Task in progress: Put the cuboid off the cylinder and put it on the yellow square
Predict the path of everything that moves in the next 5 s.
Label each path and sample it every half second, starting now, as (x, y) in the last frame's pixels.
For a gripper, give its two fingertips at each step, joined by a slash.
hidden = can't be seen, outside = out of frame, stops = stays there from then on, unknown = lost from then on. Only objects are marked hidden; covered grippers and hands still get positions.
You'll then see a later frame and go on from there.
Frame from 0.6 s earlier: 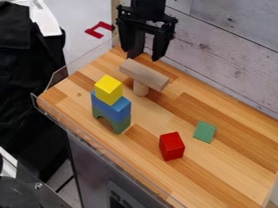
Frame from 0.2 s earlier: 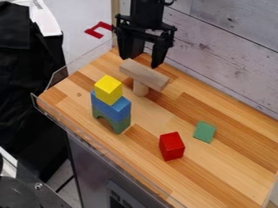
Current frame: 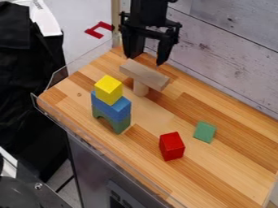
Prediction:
long wooden cuboid: (144, 75) (144, 75) (144, 75) (144, 75) (144, 75) (143, 74) (142, 73) (137, 62) (130, 44) (117, 47) (103, 64)
black robot gripper: (129, 58)/(159, 66) (133, 68)/(162, 68) (137, 78)/(166, 70) (140, 83)/(169, 72) (144, 85)/(171, 73) (144, 86)/(167, 76) (144, 88)/(163, 78) (139, 79)/(157, 69) (131, 65)/(151, 52) (118, 70)/(140, 55) (103, 87)/(126, 73)

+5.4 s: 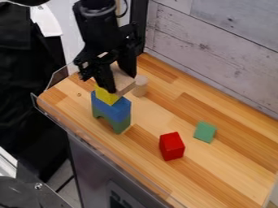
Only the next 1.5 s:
long wooden cuboid: (108, 71) (110, 72) (112, 77) (111, 81)
black robot gripper: (112, 92)/(132, 77) (119, 92)/(138, 76) (119, 98)/(140, 80) (114, 104)/(140, 82)

